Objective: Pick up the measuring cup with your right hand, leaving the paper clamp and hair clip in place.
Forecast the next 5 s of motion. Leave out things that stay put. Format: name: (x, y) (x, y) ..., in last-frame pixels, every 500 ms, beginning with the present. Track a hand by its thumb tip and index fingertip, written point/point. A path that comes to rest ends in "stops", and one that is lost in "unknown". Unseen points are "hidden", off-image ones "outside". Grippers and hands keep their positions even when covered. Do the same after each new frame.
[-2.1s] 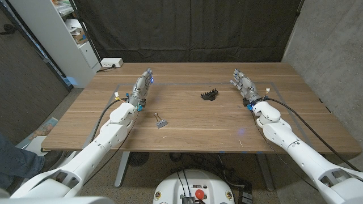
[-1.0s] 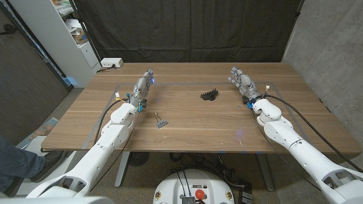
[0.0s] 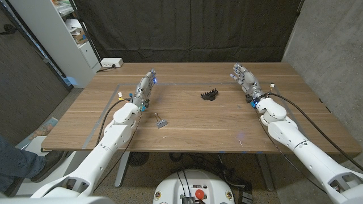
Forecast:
right robot hand: (231, 75)/(237, 63) (232, 74)/(239, 63) (234, 73)/(242, 62) (237, 73)/(244, 62) (239, 73)/(247, 62) (241, 72)/(249, 61) (244, 72)/(251, 61) (245, 72)/(253, 61) (247, 72)/(255, 61) (250, 73)/(257, 61) (252, 73)/(259, 62)

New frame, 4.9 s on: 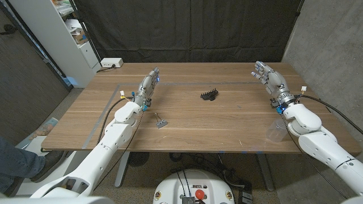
left robot hand: (154, 74)/(157, 67) (154, 74)/(157, 67) (154, 73)/(157, 66) (155, 72)/(157, 65) (156, 72)/(158, 64) (157, 71)/(160, 64) (158, 71)/(160, 64) (158, 71)/(161, 63) (159, 71)/(162, 64) stops
right robot hand: (252, 73)/(259, 62) (253, 74)/(260, 62) (256, 74)/(262, 62) (258, 74)/(264, 63) (262, 75)/(268, 64) (265, 77)/(272, 66) (269, 79)/(276, 67) (272, 81)/(279, 69) (276, 83)/(283, 71) (279, 85)/(286, 74) (284, 88)/(291, 76)

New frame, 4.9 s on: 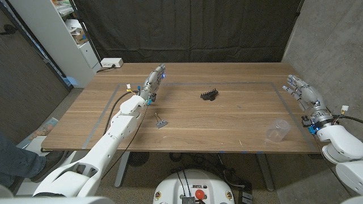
left robot hand: (161, 71)/(164, 63) (161, 70)/(164, 63) (162, 70)/(165, 62) (163, 69)/(167, 62) (164, 69)/(168, 61) (166, 68)/(169, 61) (167, 68)/(171, 60) (168, 68)/(172, 60) (168, 67)/(172, 60) stops
right robot hand: (283, 87)/(290, 76) (286, 90)/(294, 79) (291, 93)/(298, 82) (293, 96)/(300, 84) (294, 98)/(302, 87) (295, 101)/(303, 90) (297, 103)/(304, 92) (297, 106)/(303, 95) (296, 109)/(302, 98) (293, 111)/(300, 100) (289, 114)/(299, 102)

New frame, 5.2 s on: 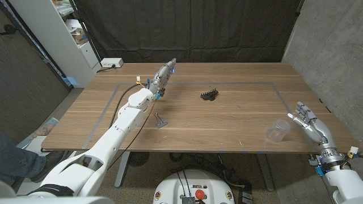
right robot hand: (288, 114)/(299, 103) (284, 116)/(296, 104) (280, 119)/(295, 106) (277, 121)/(294, 107) (273, 124)/(293, 109) (269, 126)/(291, 109) (267, 127)/(289, 110) (266, 128)/(288, 111) (265, 127)/(285, 111) (264, 127)/(280, 112) (264, 126)/(276, 114)

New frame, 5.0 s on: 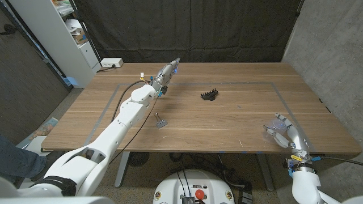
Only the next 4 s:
clear plastic measuring cup: (275, 130) (276, 130) (276, 129) (277, 128) (280, 125) (282, 120) (284, 114) (286, 107) (289, 101)
left robot hand: (174, 66)/(179, 58) (172, 66)/(178, 58) (172, 66)/(177, 58) (171, 66)/(176, 58) (170, 66)/(175, 58) (169, 66)/(173, 58) (168, 66)/(172, 58) stops
right robot hand: (264, 126)/(276, 114) (265, 125)/(275, 113) (266, 123)/(273, 114) (267, 121)/(273, 113) (269, 117)/(275, 110) (270, 112)/(276, 104) (271, 106)/(278, 98) (273, 99)/(280, 91) (276, 93)/(282, 86)

